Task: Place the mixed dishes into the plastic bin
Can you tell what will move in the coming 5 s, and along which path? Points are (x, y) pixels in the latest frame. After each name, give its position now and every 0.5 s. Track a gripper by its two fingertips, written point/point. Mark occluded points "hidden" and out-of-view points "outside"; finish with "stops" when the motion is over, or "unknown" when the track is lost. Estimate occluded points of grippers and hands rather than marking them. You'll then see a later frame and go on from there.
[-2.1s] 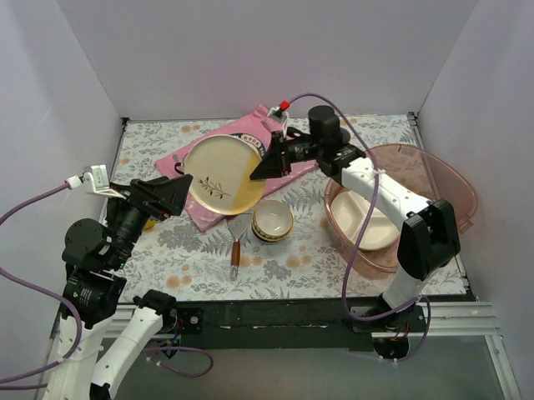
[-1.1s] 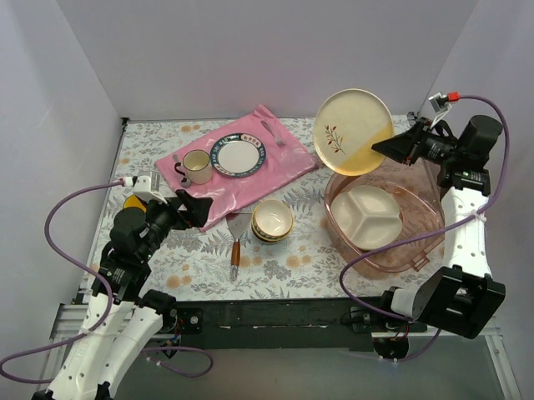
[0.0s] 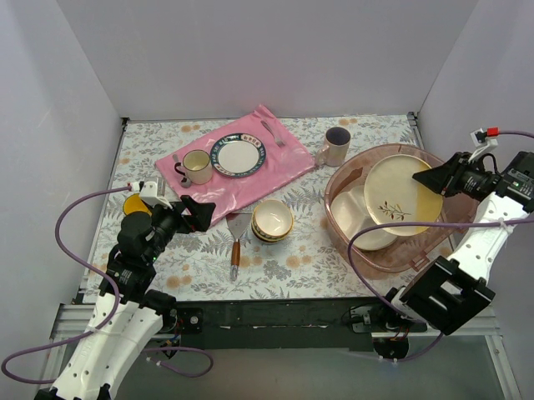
cream and yellow plate with leaf sprig: (403, 195) (398, 200) (393, 205) (379, 210) (372, 212) (370, 214) (367, 216) stops
robot's left gripper: (187, 202)/(214, 203) (187, 202)/(214, 203) (187, 202)/(214, 203) (187, 202)/(214, 203) (187, 202)/(214, 203) (187, 202)/(214, 203) (187, 202)/(214, 203) (187, 202)/(214, 203) (187, 203)/(214, 202) (203, 218)/(222, 201) (173, 192)/(203, 187)
robot's right gripper: (415, 173)/(417, 173) (413, 178)/(416, 178) (401, 184)/(404, 184) (386, 188)/(388, 188) (382, 192)/(384, 192) (382, 199)/(386, 200) (384, 202)/(393, 202) (386, 200)/(402, 198) (385, 188)/(402, 180) (374, 172)/(394, 161) (365, 173)/(382, 158)

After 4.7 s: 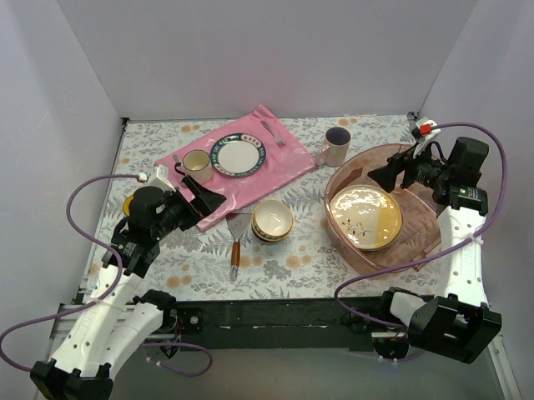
plain cream bowl: (273, 219) (273, 219) (273, 219) (273, 219) (273, 219) (273, 219) (273, 219) (275, 216) (278, 208) (285, 201) (290, 197)
robot's left gripper: (204, 210)/(224, 196) (165, 193)/(196, 185) (172, 199)/(197, 184) (213, 204)/(234, 191) (239, 220)/(258, 213) (248, 221)/(263, 219) (253, 221)/(258, 221) (254, 218)/(256, 218) (256, 206)/(258, 206) (265, 203)/(267, 202) (269, 200)/(271, 199)
robot's right gripper: (369, 171)/(387, 159) (365, 169)/(385, 151) (357, 183)/(371, 166) (356, 188)/(369, 169) (356, 188)/(369, 169) (356, 188)/(369, 169) (356, 188)/(369, 169) (355, 191)/(369, 172) (350, 192)/(362, 171) (311, 199)/(320, 177) (302, 192)/(316, 176)

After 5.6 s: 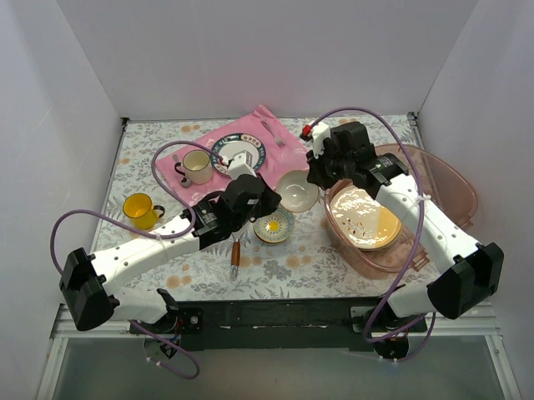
plain cream bowl: (297, 191) (332, 181) (367, 171) (386, 168) (391, 172) (392, 174) (391, 176) (391, 177) (394, 179) (399, 181) (401, 184)
robot's left gripper: (276, 196)/(278, 196) (251, 195)/(278, 192) (224, 209)/(253, 210) (216, 218)/(244, 218) (214, 220)/(242, 220) (214, 220)/(242, 220) (214, 220)/(242, 220) (216, 221)/(244, 220) stops
robot's right gripper: (309, 179)/(309, 179) (328, 174)/(328, 174) (385, 167)/(385, 167) (410, 168)/(410, 168) (414, 174)/(414, 174) (410, 179)/(410, 179) (407, 182)/(409, 183) (405, 184)/(408, 185) (414, 185)/(414, 185) (418, 187)/(419, 187) (417, 188)/(422, 189)

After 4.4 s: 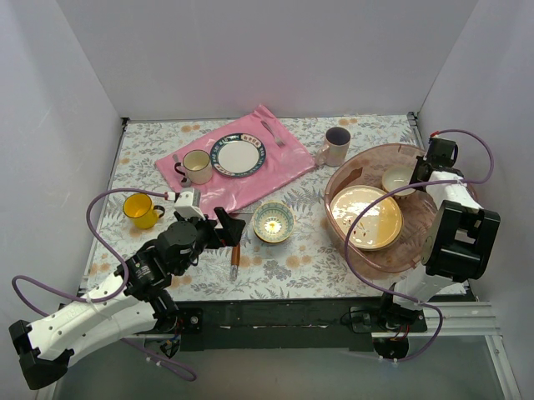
teal and yellow patterned bowl: (273, 223) (273, 223) (273, 223) (273, 223) (273, 223) (273, 223) (273, 222) (274, 222) (274, 222) (275, 219) (277, 210)
robot's left gripper: (216, 221)/(244, 221) (220, 221)/(247, 221) (224, 221)/(250, 221) (241, 223)/(266, 223) (250, 229)/(275, 226) (250, 226)/(271, 221) (253, 222)/(264, 221) (254, 223)/(257, 222) (254, 221)/(257, 220) (255, 219)/(257, 219) (258, 209)/(259, 209)
robot's right gripper: (419, 187)/(419, 187) (417, 187)/(422, 188) (411, 187)/(425, 190) (395, 171)/(414, 169) (368, 178)/(381, 168) (361, 187)/(373, 176) (361, 188)/(372, 176) (361, 188)/(372, 176) (360, 189)/(372, 176) (360, 190)/(370, 177) (349, 194)/(358, 180)

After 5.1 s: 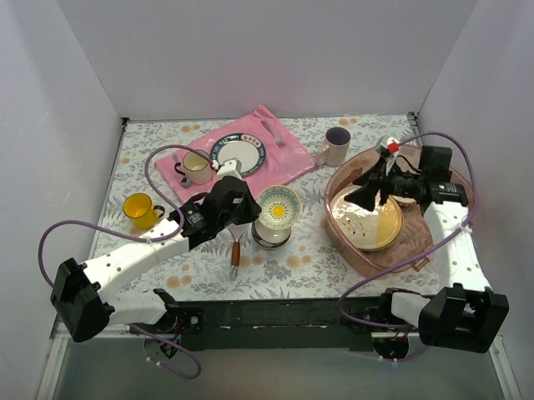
teal and yellow patterned bowl: (278, 208) (281, 202) (289, 201) (294, 200) (311, 198) (358, 181) (394, 175) (404, 181) (406, 183) stops
robot's left gripper: (258, 209)/(260, 208) (261, 206)/(263, 205) (270, 207)/(271, 206) (274, 207)/(276, 206) (265, 207)/(289, 201) (257, 206)/(281, 208) (242, 217)/(265, 218) stops
robot's right gripper: (343, 197)/(351, 182) (308, 209)/(315, 194) (302, 194)/(316, 185) (306, 189)/(306, 189) (317, 187)/(317, 187) (372, 168)/(372, 168) (412, 173)/(412, 173) (422, 184)/(422, 184) (423, 187)/(423, 187) stops

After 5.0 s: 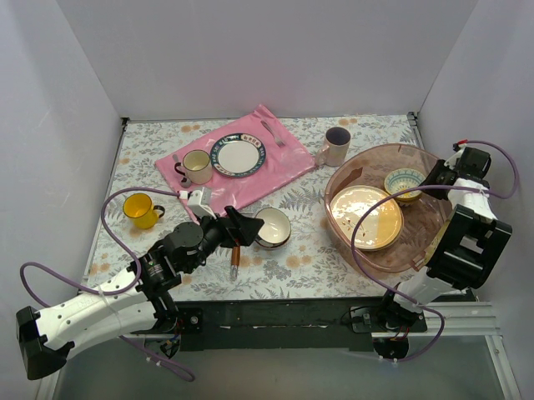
dark bowl with white interior: (272, 227) (272, 227) (272, 227) (272, 227) (272, 227) (272, 227) (272, 225) (273, 219) (274, 214) stops
robot's left gripper: (239, 219)/(262, 219) (238, 219)/(262, 219) (240, 221)/(264, 220) (244, 227)/(269, 224) (245, 227)/(274, 222) (248, 229)/(261, 228) (252, 231)/(254, 231) (255, 220)/(258, 220) (257, 216)/(259, 216) stops
robot's right gripper: (420, 187)/(424, 190) (413, 184)/(428, 192) (402, 172)/(423, 173) (389, 173)/(408, 166) (381, 180)/(398, 170) (379, 183)/(396, 173) (378, 185)/(395, 174) (376, 187)/(392, 173) (353, 198)/(365, 176) (333, 209)/(340, 182) (314, 216)/(320, 191)

